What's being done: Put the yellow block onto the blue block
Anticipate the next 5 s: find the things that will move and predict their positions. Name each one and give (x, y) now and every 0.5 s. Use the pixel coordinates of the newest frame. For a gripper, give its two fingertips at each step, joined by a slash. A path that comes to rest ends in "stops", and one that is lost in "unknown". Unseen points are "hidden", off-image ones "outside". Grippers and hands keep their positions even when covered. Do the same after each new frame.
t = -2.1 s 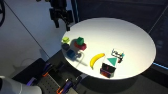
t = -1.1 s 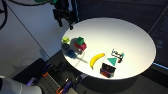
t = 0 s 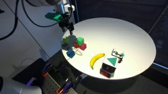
gripper: (71, 35)/(65, 32) (69, 38)/(62, 36) (69, 38)/(61, 37) (69, 38)/(61, 37) (69, 37)/(61, 36) (69, 37)/(62, 36) (68, 38)/(61, 37) (67, 39)/(61, 37) (67, 38)/(61, 36) (69, 39)/(63, 37) (69, 39)/(63, 38)

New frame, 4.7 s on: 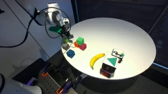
yellow-green block: (66, 40) (66, 40) (66, 40) (66, 40) (66, 38) (66, 37) (66, 34) (68, 33) (71, 33) (75, 34) (77, 35)
gripper: (69, 39)/(63, 38) (69, 39)/(63, 38) (69, 40)/(64, 39) (68, 40)/(65, 40) (68, 39)/(65, 38) (68, 37)/(65, 36) (68, 34)/(65, 33) (70, 32)/(66, 31) (73, 33)/(69, 32) (77, 34)/(73, 34) (81, 34)/(77, 33)

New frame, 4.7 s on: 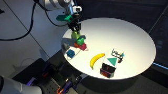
yellow-green block: (76, 34) (77, 35) (78, 36) (76, 39) (72, 43) (68, 47) (67, 49) (68, 49) stops
gripper: (78, 34)/(75, 33) (81, 34)/(77, 33) (82, 35)/(77, 34) (77, 39)/(73, 39) (73, 44)/(68, 43) (70, 49)/(66, 48) (70, 49)/(66, 48) (71, 49)/(67, 48) (72, 50)/(67, 49) (73, 50)/(66, 48) (72, 50)/(65, 48)

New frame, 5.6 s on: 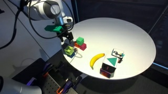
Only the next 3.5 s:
gripper: (71, 44)/(63, 43) (69, 40)/(61, 39) (65, 38)/(57, 37) (61, 37)/(53, 35) (61, 35)/(52, 31) (61, 32)/(52, 29) stops

